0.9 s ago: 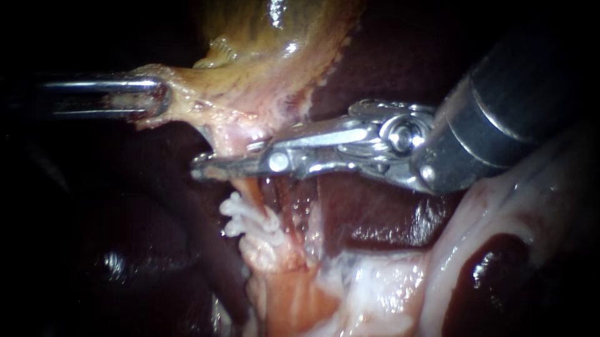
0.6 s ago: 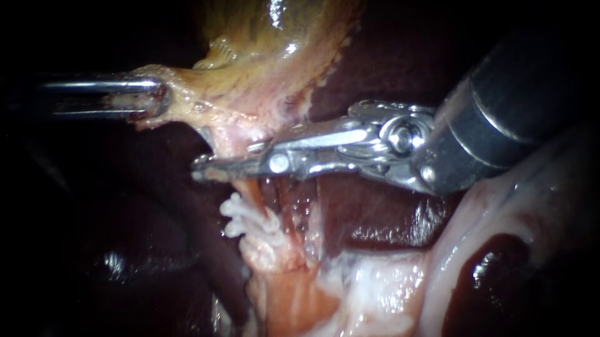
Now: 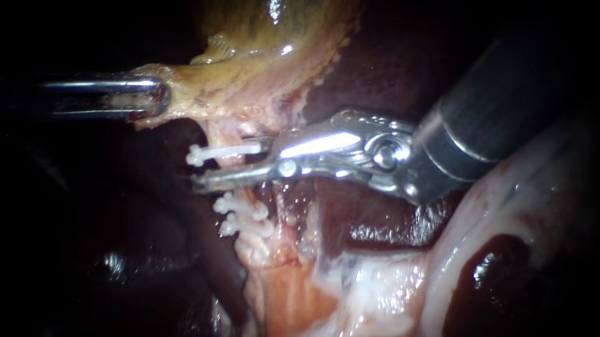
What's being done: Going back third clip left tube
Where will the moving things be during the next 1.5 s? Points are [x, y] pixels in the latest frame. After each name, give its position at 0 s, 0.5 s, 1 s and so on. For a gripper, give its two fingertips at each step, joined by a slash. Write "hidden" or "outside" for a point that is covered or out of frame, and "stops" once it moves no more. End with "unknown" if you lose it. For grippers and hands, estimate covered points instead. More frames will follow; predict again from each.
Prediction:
yellow-green gallbladder: [261, 59] [260, 59] [260, 59] [274, 62]
pink duct tube: [237, 182] [236, 180] [236, 180] [254, 188]
white surgical clip: [221, 153] [220, 153] [220, 153] [241, 160]
left gripper: [168, 91]/[166, 103] [166, 92]/[164, 103] [166, 92]/[164, 103] [201, 105]/[200, 117]
right gripper: [205, 144]/[194, 185] [274, 164]/[271, 222] [345, 159]/[350, 221] [352, 154]/[358, 218]

